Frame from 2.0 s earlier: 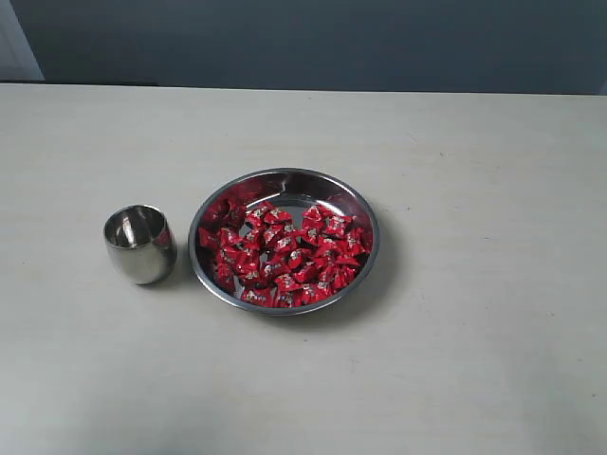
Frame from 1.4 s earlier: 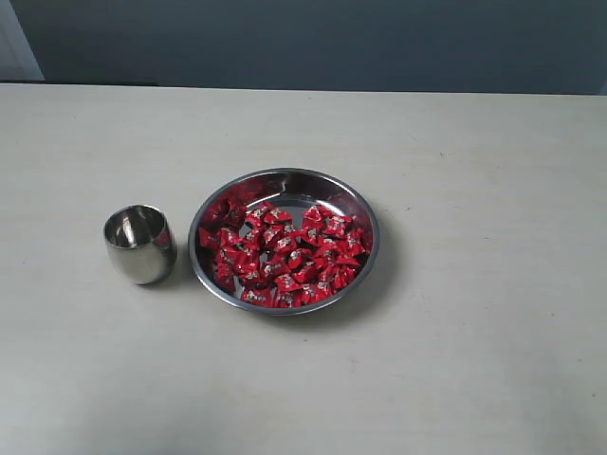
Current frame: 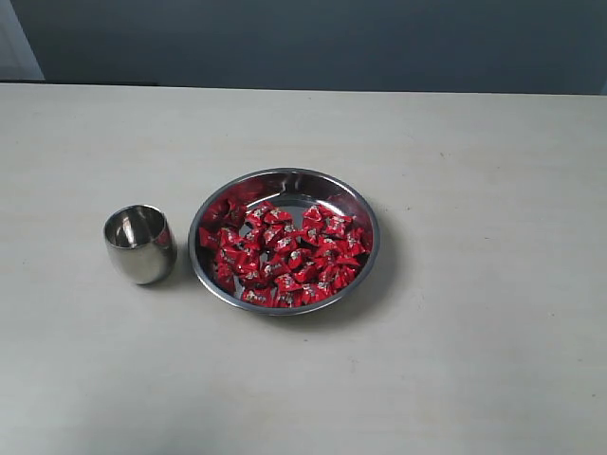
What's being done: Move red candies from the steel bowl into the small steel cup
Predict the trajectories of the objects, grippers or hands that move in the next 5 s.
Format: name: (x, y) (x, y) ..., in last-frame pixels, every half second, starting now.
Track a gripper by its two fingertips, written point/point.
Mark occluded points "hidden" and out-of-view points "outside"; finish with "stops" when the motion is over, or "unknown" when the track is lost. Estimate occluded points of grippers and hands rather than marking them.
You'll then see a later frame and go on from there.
red wrapped candy: (259, 214) (259, 214) (259, 214) (259, 214) (259, 214) (259, 214) (257, 206) (243, 175) hidden hidden hidden
red wrapped candy: (277, 217) (277, 217) (277, 217) (277, 217) (277, 217) (277, 220) (262, 218) stops
robot's right gripper: outside outside (484, 102)/(484, 102) (250, 191)/(276, 173) (252, 216)/(283, 196) (253, 224)/(283, 205) (270, 221)/(271, 221) (206, 173)/(206, 172) (120, 199)/(121, 198) (144, 203)/(169, 191) (236, 214)/(256, 202)

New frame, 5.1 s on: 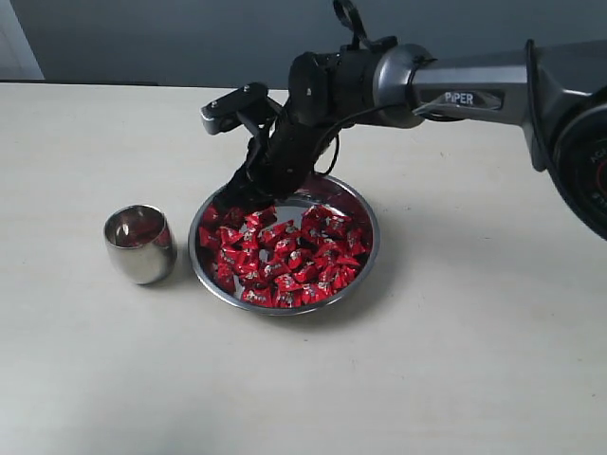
red wrapped candy: (260, 217) (258, 219) (204, 214) (149, 210) (123, 217) (134, 232) hidden hidden hidden hidden hidden
robot's right gripper: (240, 213)/(260, 202) (240, 221)/(267, 204) (254, 212)/(254, 212) (180, 178)/(181, 178) (121, 203)/(122, 203) (117, 224)/(149, 203) (202, 199)/(234, 187) (209, 217)/(240, 208) (211, 222)/(242, 213) (219, 224)/(239, 219) (226, 203)/(226, 203)

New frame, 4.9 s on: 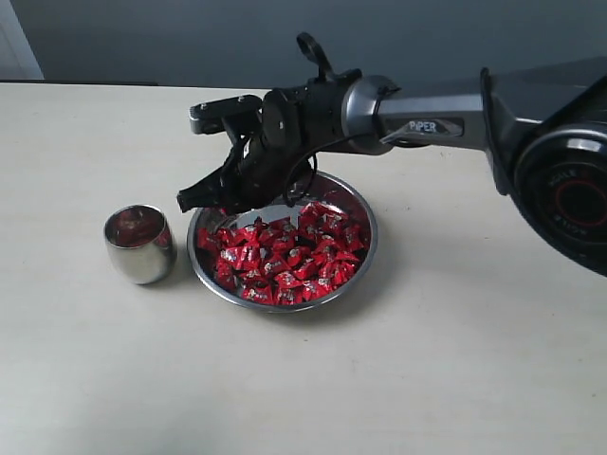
red wrapped candy: (226, 208) hidden (142, 234) (142, 236) (142, 236) (142, 236) (142, 236) (142, 236) (142, 236) (142, 236) hidden
red wrapped candy: (274, 265) (274, 265) (274, 265) (274, 265) (271, 264) (260, 258) (253, 259) (247, 242) (231, 199) (151, 207) (139, 230)
robot's right gripper: (227, 212)/(227, 212) (163, 197)/(164, 197) (115, 218)/(143, 202) (234, 208)/(256, 196) (258, 250)/(278, 237) (266, 259)/(284, 245) (259, 268)/(291, 239) (272, 259)/(282, 251) (229, 199)/(230, 199) (123, 192)/(123, 191) (117, 218)/(147, 203)

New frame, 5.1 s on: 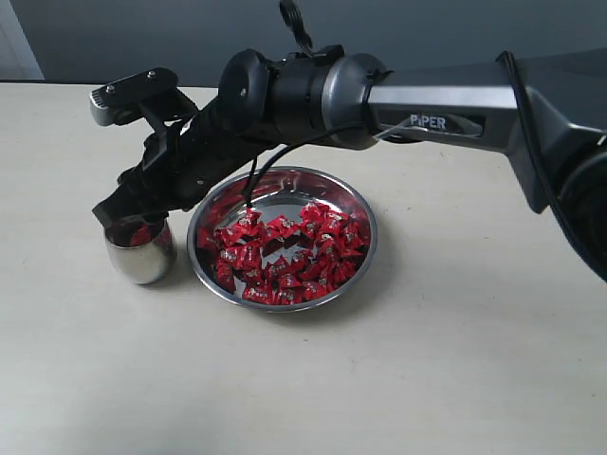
robot's right gripper: (115, 218)/(149, 201) (210, 212)/(239, 193) (268, 236)/(292, 216) (281, 228)/(281, 228) (270, 193)/(270, 193) (259, 214)/(273, 204) (256, 232)/(276, 217) (265, 232)/(283, 215) stops

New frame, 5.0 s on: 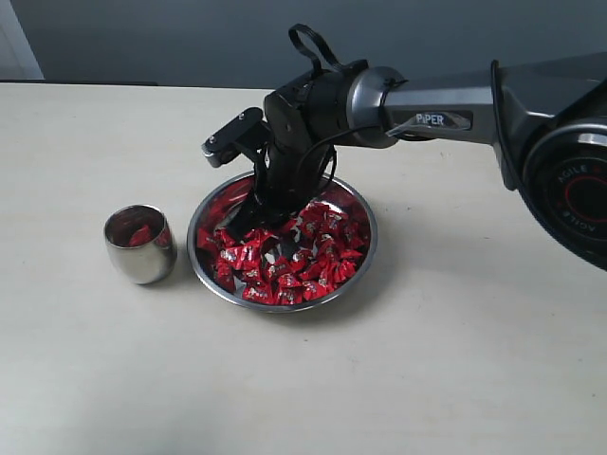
red wrapped candy: (284, 225) hidden hidden hidden hidden hidden hidden (139, 235) stops
red wrapped candy: (250, 255) (250, 255) (250, 255) (250, 255) (250, 255) (250, 255) (250, 255) (250, 255) (250, 252) (250, 247) (215, 238)
robot's right gripper: (265, 231)/(283, 216) (268, 234)/(286, 220) (270, 242)/(287, 228) (276, 226)/(277, 226) (227, 194)/(228, 193) (130, 203)/(131, 203) (121, 207)/(136, 198) (208, 209)/(223, 199) (242, 253)/(265, 236) (251, 239)/(252, 238) (244, 212)/(244, 212)

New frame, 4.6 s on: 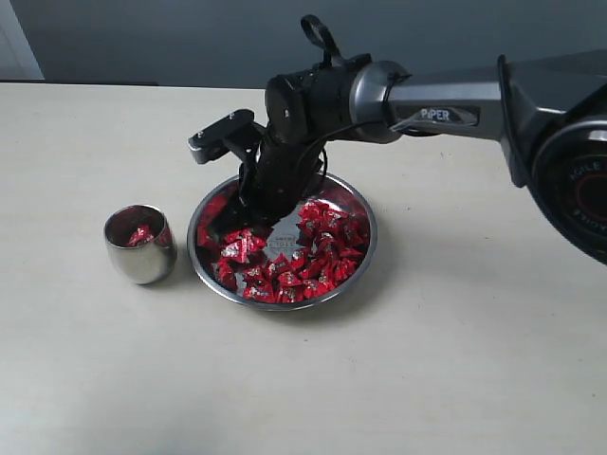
red wrapped candy: (249, 244) (206, 236) (164, 229) (145, 225) (155, 227) stops
robot's right gripper: (249, 232)/(250, 231) (235, 207)/(236, 206) (128, 200)/(128, 199) (118, 213)/(144, 201) (229, 214)/(252, 201) (242, 235)/(264, 221) (239, 230)/(261, 216) (240, 234)/(262, 220) (224, 240)/(249, 230) (217, 251)/(243, 242) (219, 262)/(244, 252)

